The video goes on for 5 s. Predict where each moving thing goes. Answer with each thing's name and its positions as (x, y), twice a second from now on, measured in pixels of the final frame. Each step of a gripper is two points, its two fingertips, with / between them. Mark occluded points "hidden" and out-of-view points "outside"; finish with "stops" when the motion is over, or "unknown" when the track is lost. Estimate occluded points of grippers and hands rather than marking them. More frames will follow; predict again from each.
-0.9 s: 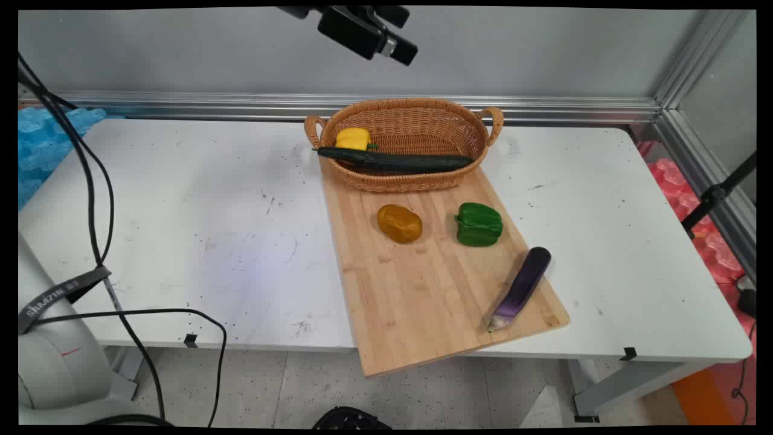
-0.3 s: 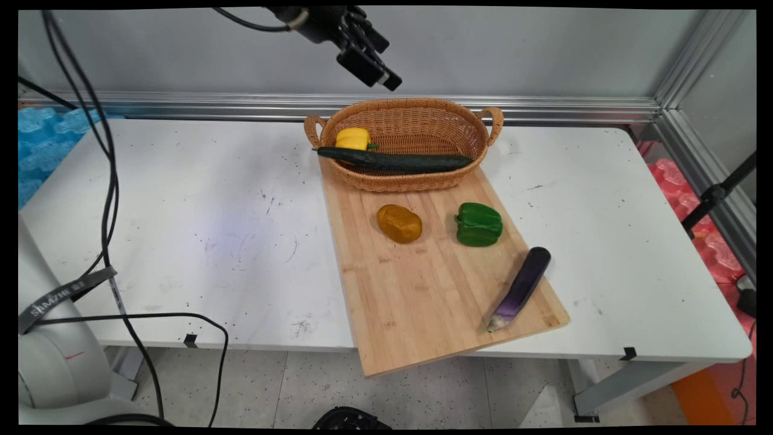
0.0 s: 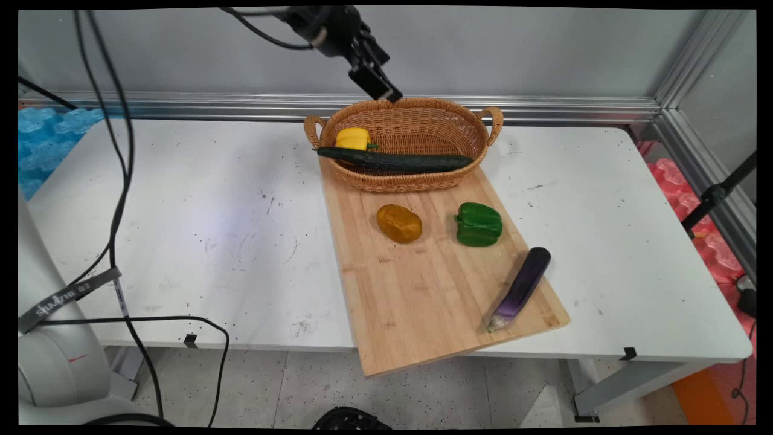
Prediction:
dark green cucumber: (395, 162) (395, 162) (395, 162) (395, 162) (392, 155) (382, 130) (373, 133) (365, 153) (362, 182) (372, 234) (387, 268)
black robot gripper: (397, 99)/(385, 60) (402, 134)/(392, 97) (403, 163)/(396, 130) (398, 167)/(395, 149) (394, 163)/(391, 146) (384, 139)/(383, 122) (372, 143)/(375, 125) (360, 163)/(368, 143) (353, 191)/(366, 170) (359, 241)/(373, 220) (375, 275)/(389, 255)

